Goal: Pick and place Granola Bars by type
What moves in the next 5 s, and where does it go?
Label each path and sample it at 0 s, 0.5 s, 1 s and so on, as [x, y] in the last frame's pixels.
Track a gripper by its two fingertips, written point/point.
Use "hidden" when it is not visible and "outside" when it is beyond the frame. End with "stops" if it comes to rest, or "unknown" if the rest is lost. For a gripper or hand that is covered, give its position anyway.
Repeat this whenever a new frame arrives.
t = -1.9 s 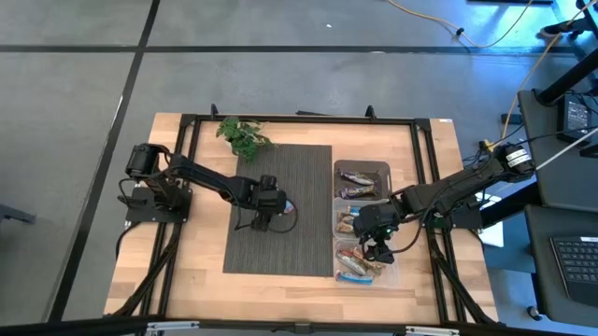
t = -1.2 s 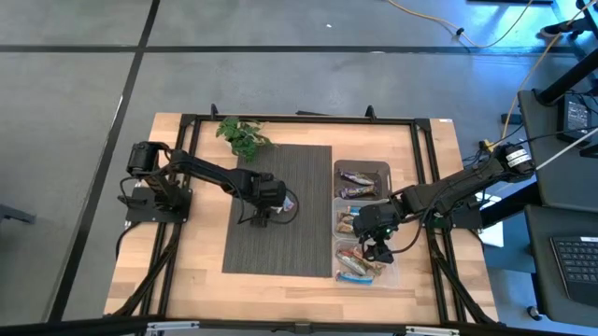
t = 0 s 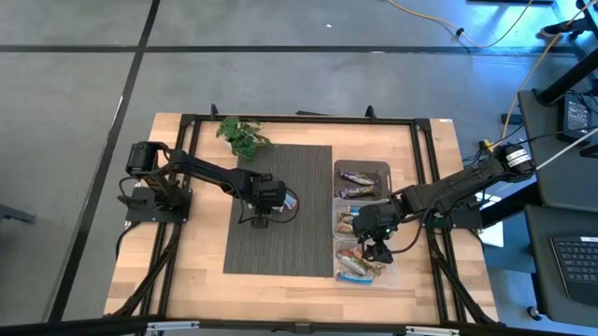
white and gold granola bar: [268, 203] [280, 206] [293, 208] [301, 210] [303, 212] [306, 214] [309, 214] [331, 210] [350, 213] [357, 218] [354, 221]
robot's left gripper: [271, 205]/[271, 208] [279, 203]/[279, 205] [309, 216]/[308, 218] [311, 207]/[311, 209] [313, 211]/[313, 214] [313, 213]/[313, 216] [313, 211]/[313, 217] [301, 205]/[300, 217] [300, 206]/[299, 218] [293, 191]/[294, 202] [287, 183]/[286, 193]
robot's right gripper: [363, 258]/[360, 244] [349, 261]/[340, 246] [330, 257]/[320, 241] [315, 226]/[315, 207] [311, 221]/[312, 203] [310, 220]/[310, 207] [311, 218]/[310, 210] [325, 215]/[325, 208] [359, 215]/[360, 209] [361, 225]/[362, 219] [358, 228]/[360, 220]

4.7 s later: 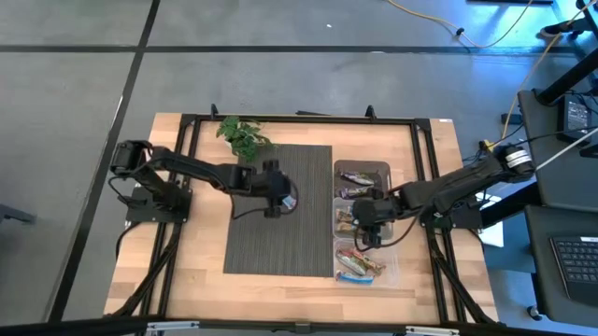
blue and pink granola bar: [282, 197] [282, 197] [282, 198] [282, 198] [281, 199] [280, 201] [281, 202] [295, 201] [314, 203] [323, 203] [325, 202]
robot's left gripper: [288, 185]/[289, 195] [287, 183]/[287, 194] [288, 187]/[287, 200] [289, 185]/[287, 202] [289, 188]/[288, 205] [286, 195]/[284, 209] [285, 200]/[284, 206] [287, 199]/[287, 204] [318, 202]/[317, 207] [332, 200]/[331, 206] [333, 198]/[332, 204]
robot's right gripper: [358, 226]/[359, 220] [358, 229]/[359, 218] [357, 228]/[359, 215] [357, 228]/[358, 215] [355, 223]/[357, 210] [355, 223]/[357, 210] [355, 223]/[357, 210] [347, 214]/[349, 200] [331, 212]/[333, 197] [320, 213]/[321, 197] [318, 211]/[318, 197]

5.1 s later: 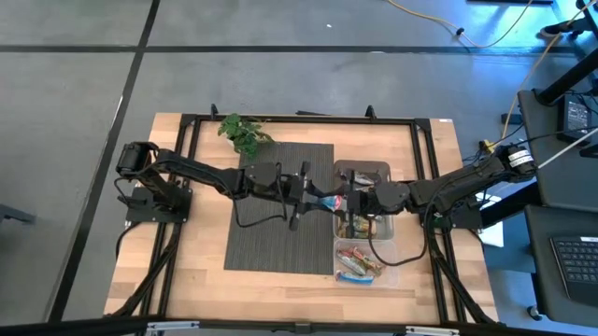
blue and pink granola bar: [325, 202] [326, 202] [336, 206] [356, 231] [360, 249] [356, 258] stops
robot's left gripper: [333, 198]/[332, 204] [332, 198]/[331, 206] [321, 195]/[320, 208] [293, 197]/[291, 209] [287, 199]/[286, 211] [286, 199]/[286, 211] [286, 198]/[284, 210] [257, 183]/[255, 196] [243, 173]/[243, 185] [239, 167]/[240, 178] [237, 171]/[238, 181]
robot's right gripper: [318, 209]/[318, 198] [319, 208]/[319, 203] [330, 212]/[330, 208] [359, 249]/[358, 245] [368, 258]/[368, 254] [367, 260]/[367, 255] [364, 249]/[361, 237] [373, 218]/[372, 205] [385, 205]/[383, 193] [381, 197]/[383, 185] [381, 196]/[383, 184]

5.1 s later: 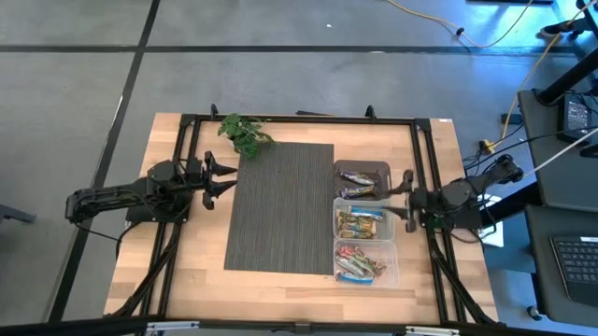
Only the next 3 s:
robot's right gripper: [379, 204]/[380, 191] [389, 233]/[383, 220] stops

